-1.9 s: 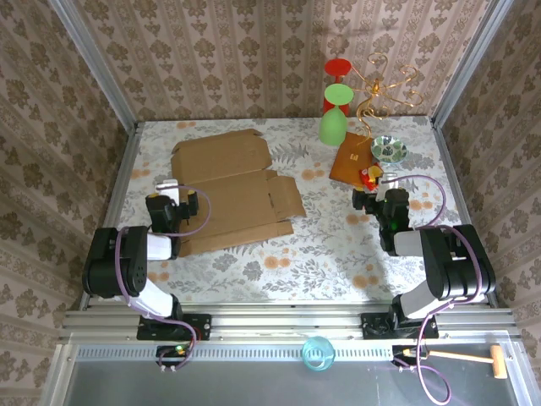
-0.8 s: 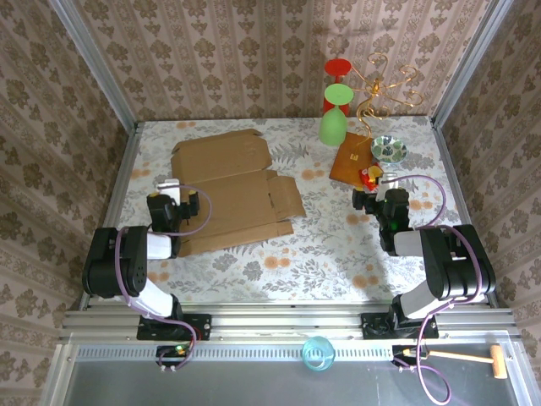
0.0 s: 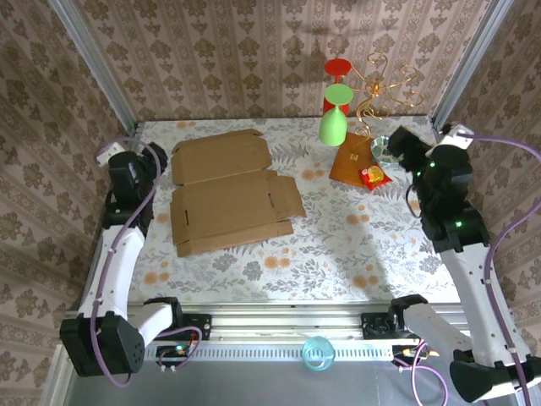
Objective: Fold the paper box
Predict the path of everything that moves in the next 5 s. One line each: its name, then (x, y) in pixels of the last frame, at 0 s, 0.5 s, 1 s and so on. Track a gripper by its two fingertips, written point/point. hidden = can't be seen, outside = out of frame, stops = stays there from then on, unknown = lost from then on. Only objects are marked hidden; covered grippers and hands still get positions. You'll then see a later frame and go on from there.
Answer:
brown cardboard box: (231, 193) (231, 193) (231, 193) (233, 183) (236, 172) (238, 167) (236, 166) (229, 163) (231, 157) (242, 134) (249, 167)
robot's left gripper: (139, 164)/(155, 149) (195, 259)/(200, 242) (198, 254)/(201, 236) (197, 239)/(197, 237) (202, 223)/(202, 222) (205, 214)/(205, 214) (205, 211)/(205, 211) (205, 212)/(205, 212) (182, 184)/(185, 169) (135, 186)/(139, 170) (162, 189)/(166, 178)
robot's right gripper: (402, 129)/(428, 145) (323, 201)/(339, 212) (307, 200)/(319, 215) (305, 200)/(316, 215) (294, 207)/(304, 223) (254, 201)/(260, 215) (247, 199)/(250, 206) (244, 187)/(245, 191) (246, 176)/(246, 177) (242, 114)/(242, 115) (245, 111)/(245, 111)

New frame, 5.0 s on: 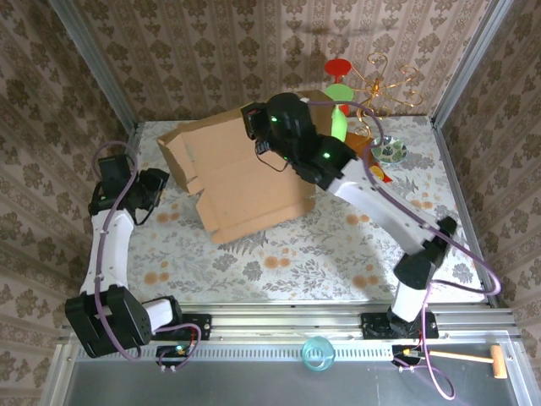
brown cardboard box: (249, 167) (254, 182) (255, 183) (260, 182) (262, 181) (261, 184) (266, 188) (269, 189) (268, 184) stops
robot's left gripper: (162, 189)/(166, 178) (153, 151)/(160, 137) (186, 151)/(194, 138) (200, 150)/(208, 136) (203, 147)/(208, 139) (203, 146)/(207, 140) (168, 190)/(170, 186) (206, 203)/(207, 198) (214, 186)/(215, 182) (216, 181)/(217, 176) (219, 194)/(225, 184)
robot's right gripper: (245, 110)/(245, 111) (246, 130)/(247, 130) (249, 129)/(249, 129) (251, 132)/(251, 132) (253, 131)/(253, 131) (254, 134)/(254, 134) (266, 138)/(266, 138) (269, 138)/(270, 138) (274, 126)/(274, 126) (278, 122)/(278, 123) (278, 121)/(278, 122)

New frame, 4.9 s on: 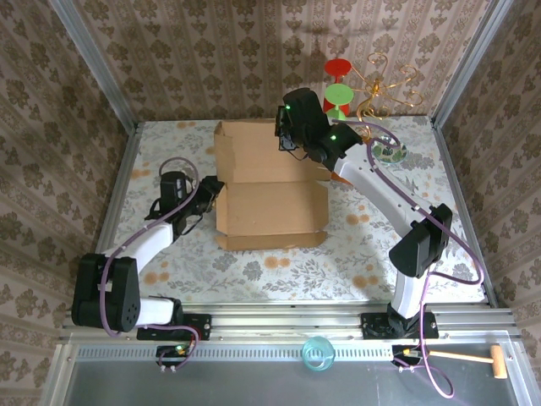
brown cardboard box: (271, 183) (274, 188) (270, 206) (275, 211) (279, 213) (277, 208) (269, 211) (260, 211) (256, 203) (260, 198) (260, 195)
robot's left gripper: (219, 192)/(224, 183) (219, 200)/(228, 191) (216, 209)/(220, 205) (213, 215)/(216, 212) (192, 186)/(205, 178) (195, 201)/(209, 195) (192, 205)/(206, 199) (166, 204)/(181, 196) (164, 210)/(181, 204) (176, 201)/(191, 199) (181, 196)/(195, 195)
robot's right gripper: (278, 121)/(278, 122) (277, 127)/(277, 128) (277, 149)/(277, 149) (276, 155)/(276, 155) (274, 155)/(274, 156) (271, 157)/(271, 157) (270, 165)/(270, 165) (248, 162)/(248, 162) (241, 152)/(242, 153) stops

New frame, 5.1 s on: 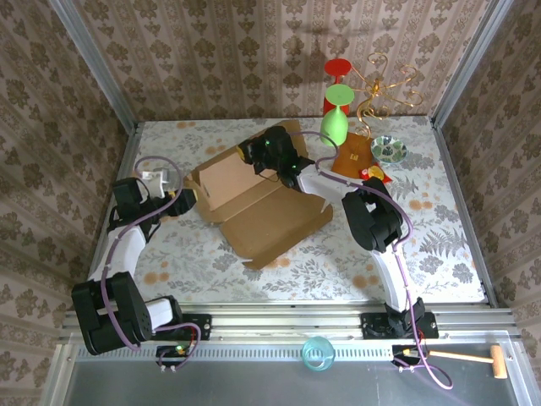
brown cardboard box: (260, 195) (250, 184) (255, 188) (250, 182) (249, 182) (250, 183) stops
robot's left gripper: (181, 194)/(195, 193) (176, 188)/(191, 187) (178, 193)/(192, 191) (177, 194)/(192, 192) (156, 176)/(171, 169) (164, 200)/(178, 193) (166, 190)/(182, 180) (180, 194)/(190, 188) (161, 199)/(170, 194) (181, 207)/(192, 206) (195, 201)/(205, 202)
robot's right gripper: (238, 147)/(238, 148) (231, 139)/(231, 139) (234, 146)/(234, 146) (232, 142)/(232, 142) (232, 144)/(232, 144) (232, 145)/(232, 145) (234, 149)/(234, 150) stops

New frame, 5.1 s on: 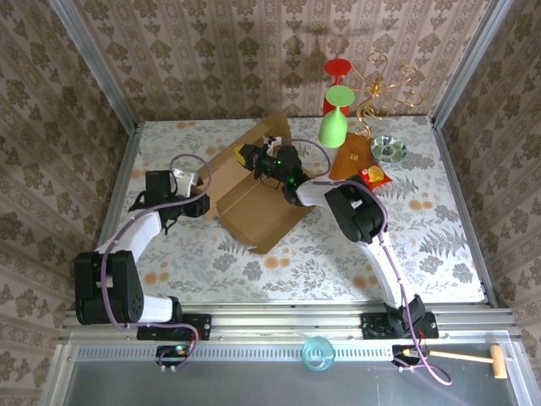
brown cardboard box: (254, 185) (256, 186) (257, 186) (258, 185) (257, 185) (257, 186) (254, 188) (243, 197) (244, 201) stops
robot's left gripper: (198, 200)/(208, 201) (202, 199)/(213, 200) (204, 197)/(215, 197) (203, 191)/(206, 191) (202, 189)/(203, 189) (202, 187)/(203, 187) (198, 185)/(199, 185) (187, 180)/(188, 180) (192, 178)/(193, 178) stops
robot's right gripper: (235, 150)/(235, 150) (234, 151)/(234, 151) (234, 150)/(234, 150) (235, 148)/(235, 148) (235, 148)/(235, 148) (235, 147)/(235, 147) (235, 146)/(236, 156) (242, 131)/(247, 145) (276, 130)/(287, 140) (274, 141)/(285, 149) (274, 143)/(277, 147)

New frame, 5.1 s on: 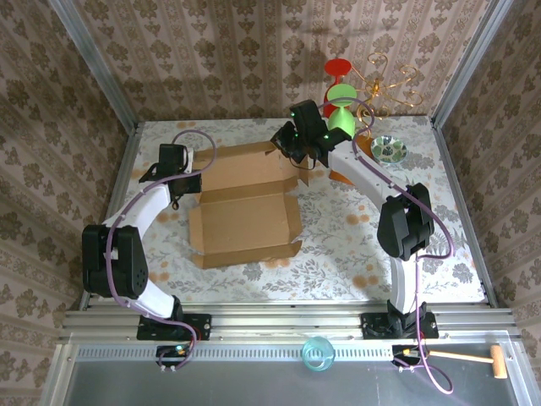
brown cardboard box: (246, 203) (236, 196) (226, 188) (220, 184) (220, 185) (220, 185) (220, 186) (222, 184) (224, 184) (228, 185) (228, 188)
robot's left gripper: (193, 181)/(194, 181) (186, 179)/(187, 179) (157, 177)/(158, 177) (158, 178)/(159, 178) (160, 179)/(161, 179) (160, 179)/(161, 179) (161, 179)/(162, 179) (162, 177)/(163, 177) (167, 169)/(167, 169) (174, 169)/(174, 169) (176, 166)/(176, 166)
robot's right gripper: (274, 142)/(276, 145) (275, 131)/(286, 142) (260, 146)/(274, 154) (254, 155)/(270, 161) (250, 149)/(263, 154) (245, 155)/(258, 159) (241, 155)/(255, 161) (243, 138)/(259, 141) (291, 102)/(298, 102) (279, 127)/(285, 124) (266, 144)/(272, 141)

